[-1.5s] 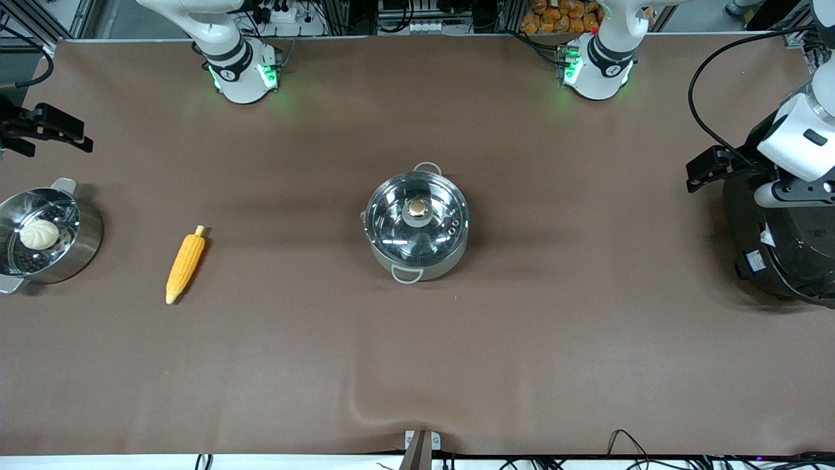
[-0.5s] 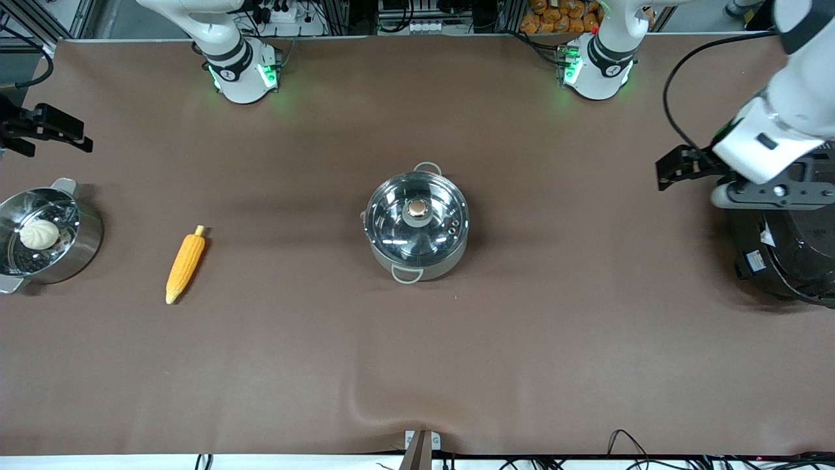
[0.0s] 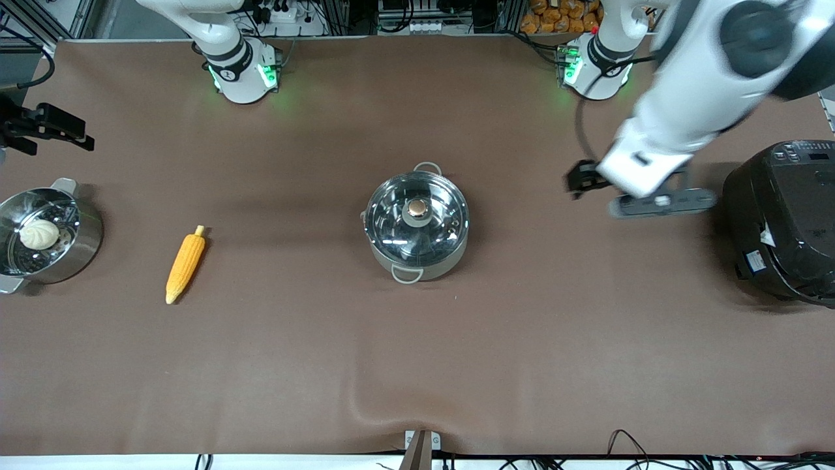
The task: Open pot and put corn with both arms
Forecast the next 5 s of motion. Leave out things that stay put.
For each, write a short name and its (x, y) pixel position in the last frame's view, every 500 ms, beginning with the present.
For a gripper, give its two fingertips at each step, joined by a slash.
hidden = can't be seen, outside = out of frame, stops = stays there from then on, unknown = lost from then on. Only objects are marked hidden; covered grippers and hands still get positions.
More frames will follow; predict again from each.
glass pot lid with knob: (416, 215) (416, 215) (416, 215) (416, 215) (427, 215) (453, 213) (478, 211) (534, 216) (601, 227) (596, 240) (606, 244)
yellow corn cob: (185, 265) (185, 265) (185, 265) (185, 265) (185, 265) (185, 265) (185, 265) (185, 265) (185, 265) (191, 263) (221, 251)
robot's left gripper: (574, 196)/(624, 191) (456, 214)/(498, 202) (401, 212)/(438, 199) (397, 214)/(432, 201) (402, 213)/(429, 204) (407, 213)/(426, 206) (436, 202)/(455, 193) (537, 211)/(559, 202) (597, 223)/(619, 216) (589, 237)/(608, 231) (601, 240)/(618, 235)
robot's right gripper: (39, 150)/(92, 146) (57, 156)/(107, 151) (100, 165)/(144, 159) (110, 196)/(151, 192) (131, 242)/(169, 239) (146, 255)/(180, 258) (163, 263)/(194, 270) (170, 259)/(200, 268) (179, 258)/(202, 264) (187, 258)/(202, 261) (221, 247)/(234, 246)

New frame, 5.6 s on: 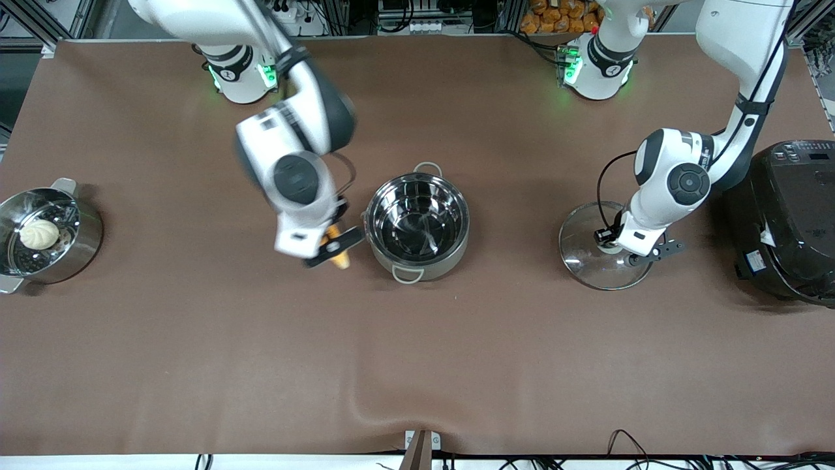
yellow corn cob: (326, 230) (386, 220) (395, 223) (405, 225) stops
robot's left gripper: (601, 242)/(618, 236) (601, 243)/(620, 236) (619, 253)/(654, 240) (667, 247)/(712, 232) (682, 225)/(728, 208) (688, 219)/(736, 202) (696, 215)/(745, 198) (701, 202)/(754, 191) (699, 190)/(752, 180) (699, 186)/(753, 177) (695, 184)/(749, 176)
robot's right gripper: (314, 229)/(328, 221) (376, 225)/(387, 216) (395, 234)/(405, 224) (399, 232)/(408, 222) (393, 237)/(418, 213) (387, 236)/(416, 214) (314, 235)/(355, 216) (222, 248)/(266, 238) (150, 219)/(197, 211) (69, 173)/(122, 169) (40, 165)/(94, 161)

